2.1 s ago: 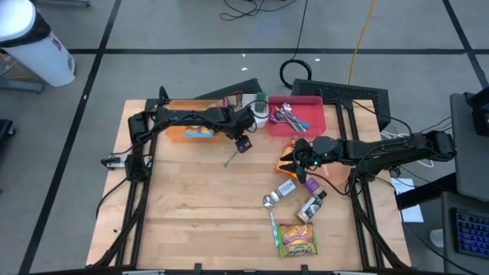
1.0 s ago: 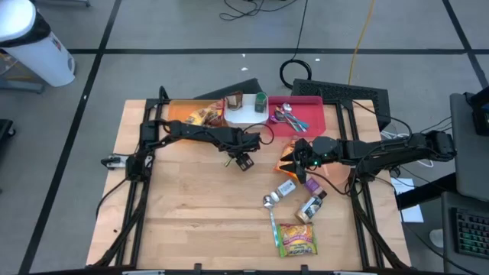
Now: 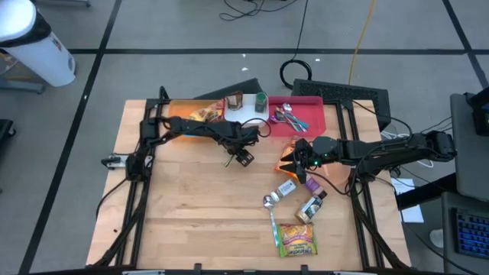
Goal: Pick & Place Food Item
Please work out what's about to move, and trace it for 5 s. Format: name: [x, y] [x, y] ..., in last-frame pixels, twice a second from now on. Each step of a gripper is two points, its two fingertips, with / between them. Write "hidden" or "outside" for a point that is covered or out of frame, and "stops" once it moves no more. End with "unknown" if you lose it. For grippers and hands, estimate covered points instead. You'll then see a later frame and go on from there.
iridescent metal spoon: [235, 154] [236, 154] [237, 155] [240, 154] hidden [281, 113] [283, 115] [286, 118] [287, 119] [286, 117] [283, 114]
robot's left gripper: [233, 154]/[240, 160] [232, 158]/[237, 163] [235, 161]/[235, 161] [242, 155]/[242, 156] [256, 146]/[256, 146] [280, 122]/[280, 122] [288, 125]/[288, 125] [294, 126]/[294, 126] [294, 127]/[294, 127] [292, 122]/[293, 125] [290, 117]/[293, 125]
robot's right gripper: [279, 167]/[280, 160] [280, 167]/[281, 161] [280, 167]/[281, 161] [280, 167]/[281, 161] [279, 166]/[280, 160] [277, 153]/[279, 147] [278, 140]/[281, 134] [279, 134]/[282, 128] [280, 131]/[281, 130] [281, 131]/[281, 131] [285, 130]/[285, 130]

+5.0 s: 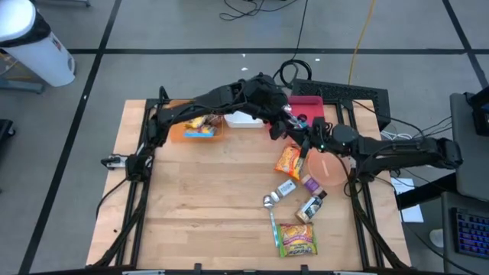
iridescent metal spoon: [283, 114] [279, 113] [274, 112] [271, 112] [271, 115] [271, 117] [271, 118] [272, 120] [274, 119] [278, 119] [284, 119]
robot's left gripper: [290, 117]/[293, 125] [275, 90]/[278, 98] [261, 87]/[263, 97] [256, 101]/[258, 110] [256, 102]/[258, 111] [258, 106]/[259, 116] [260, 113]/[261, 123] [260, 123]/[261, 132] [264, 120]/[265, 130] [261, 121]/[262, 131] [227, 124]/[226, 136]
robot's right gripper: [285, 130]/[285, 130] [288, 130]/[288, 130] [287, 112]/[287, 112] [285, 111]/[285, 111] [294, 121]/[294, 121] [296, 122]/[296, 122] [294, 122]/[294, 122] [296, 123]/[296, 123] [295, 124]/[296, 122] [293, 123]/[297, 116] [286, 115]/[291, 110]

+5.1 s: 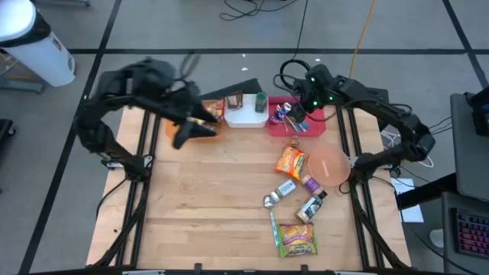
orange snack bag: [290, 160] [290, 160] [290, 160] [290, 160] [290, 160] [290, 160] [290, 160] [290, 160] [290, 159] [286, 160] [266, 160]
robot's left gripper: [218, 122]/[217, 134] [212, 135]/[210, 149] [240, 165]/[235, 177] [251, 160]/[249, 169] [266, 164]/[266, 174] [275, 163]/[276, 172] [269, 135]/[268, 142] [254, 128]/[251, 138] [253, 135]/[250, 144] stops
robot's right gripper: [286, 115]/[290, 110] [267, 144]/[268, 138] [267, 159]/[264, 155] [273, 158]/[270, 153] [283, 168]/[282, 162] [293, 180]/[292, 173] [286, 172]/[287, 164] [283, 174]/[285, 166] [286, 169]/[288, 164] [280, 166]/[280, 166] [260, 163]/[260, 163]

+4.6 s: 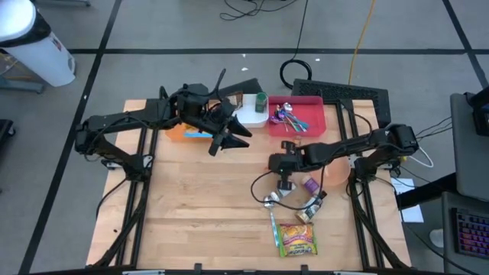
orange snack bag: [284, 160] [262, 160] [255, 156] [254, 155] [253, 155] [253, 155] [253, 154] [252, 154] [242, 147] [208, 117] [191, 110]
robot's left gripper: [252, 136]/[249, 145] [251, 139]/[248, 148] [251, 153]/[250, 163] [250, 152]/[251, 163] [254, 144]/[254, 155] [246, 142]/[247, 154] [246, 146]/[247, 150] [247, 150]/[247, 150] [239, 142]/[239, 142] [202, 111]/[202, 111] [181, 105]/[181, 105]
robot's right gripper: [276, 166]/[276, 166] [259, 161]/[259, 161] [252, 151]/[252, 151] [249, 151]/[249, 151] [251, 150]/[251, 150] [251, 151]/[251, 151] [250, 150]/[250, 150] [250, 150]/[250, 150] [253, 145]/[251, 140] [263, 126]/[262, 119] [259, 139]/[259, 132]

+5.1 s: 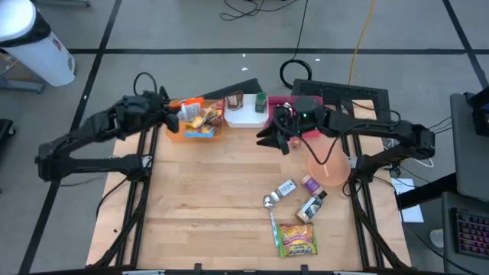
robot's left gripper: [181, 107]/[181, 107] [174, 107]/[174, 107] [177, 111]/[178, 111] [177, 111]/[177, 111] [187, 113]/[187, 113] [186, 115]/[188, 115] [192, 117]/[197, 117] [203, 99]/[207, 101] [214, 93]/[215, 101] [240, 144]/[240, 155] [241, 147]/[242, 158]
robot's right gripper: [257, 142]/[257, 136] [258, 155]/[256, 151] [256, 155]/[256, 151] [256, 153]/[256, 149] [257, 148]/[257, 144] [257, 148]/[257, 144] [257, 149]/[257, 145] [257, 150]/[257, 146] [258, 146]/[256, 141] [265, 148]/[261, 142] [285, 177]/[281, 167]

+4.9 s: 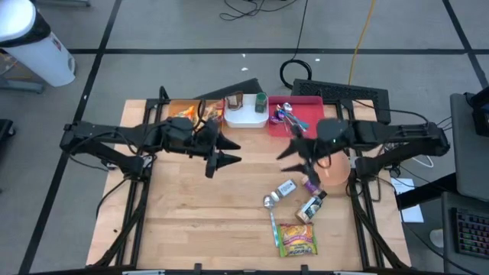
white-capped spice bottle: [283, 189] [283, 189] [283, 189] hidden [283, 189] [283, 189] [280, 186] [273, 164] [265, 136] [261, 127] [260, 130]
robot's left gripper: [241, 148]/[242, 159] [241, 144]/[243, 155] [241, 144]/[243, 155] [241, 144]/[243, 155] [240, 144]/[242, 155] [239, 141]/[242, 152] [239, 138]/[242, 149] [240, 128]/[242, 139] [246, 127]/[248, 138] [256, 130]/[257, 142] [253, 124]/[257, 136]
robot's right gripper: [280, 170]/[276, 160] [299, 201]/[292, 190] [294, 202]/[285, 190] [287, 200]/[278, 187] [294, 194]/[286, 182] [294, 195]/[287, 183] [291, 191]/[287, 183] [271, 166]/[270, 156] [264, 135]/[265, 125] [255, 143]/[255, 134] [254, 143]/[253, 133]

